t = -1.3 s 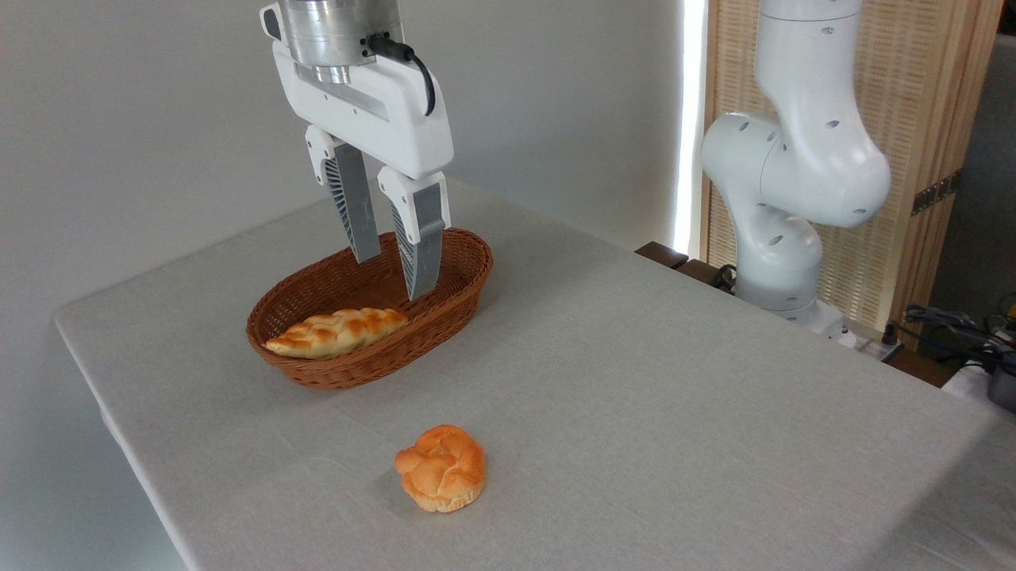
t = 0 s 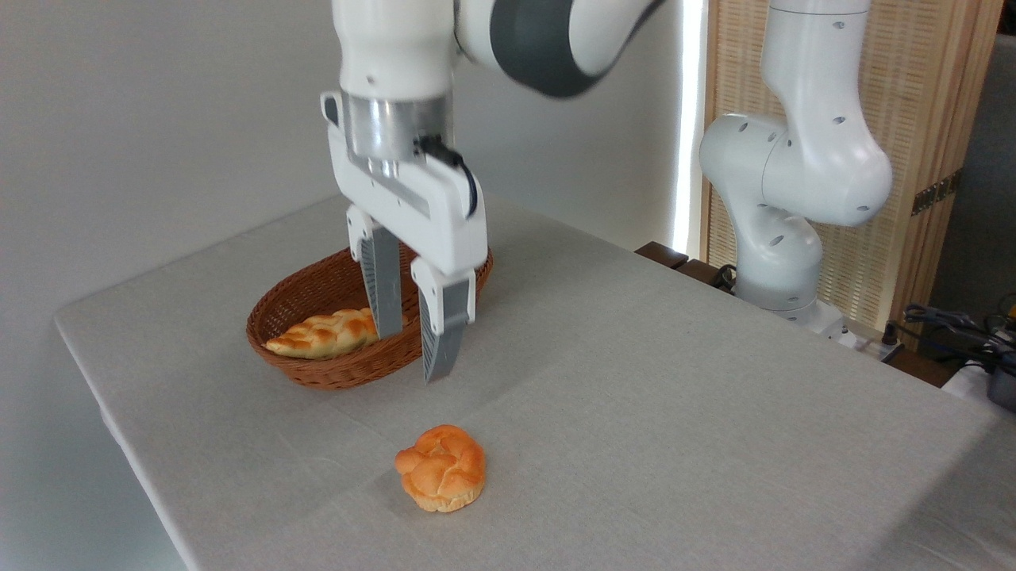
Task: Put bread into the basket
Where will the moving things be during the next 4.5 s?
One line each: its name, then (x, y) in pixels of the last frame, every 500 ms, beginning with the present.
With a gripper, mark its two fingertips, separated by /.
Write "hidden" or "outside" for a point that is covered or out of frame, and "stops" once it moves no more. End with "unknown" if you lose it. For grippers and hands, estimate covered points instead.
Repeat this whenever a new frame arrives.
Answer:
round orange bread roll: (441, 468) (441, 468) (440, 468) (431, 456) (431, 329) (427, 247) (419, 258) (415, 280) (413, 289) (413, 289)
white gripper with grey fingers: (391, 335)/(437, 377) (426, 412)/(460, 457) (425, 443)/(452, 481) (418, 431)/(441, 461) (418, 306)/(439, 329) (415, 227)/(434, 245) (400, 230)/(424, 249) (384, 236)/(417, 259) (375, 245)/(421, 278) (373, 256)/(426, 294)

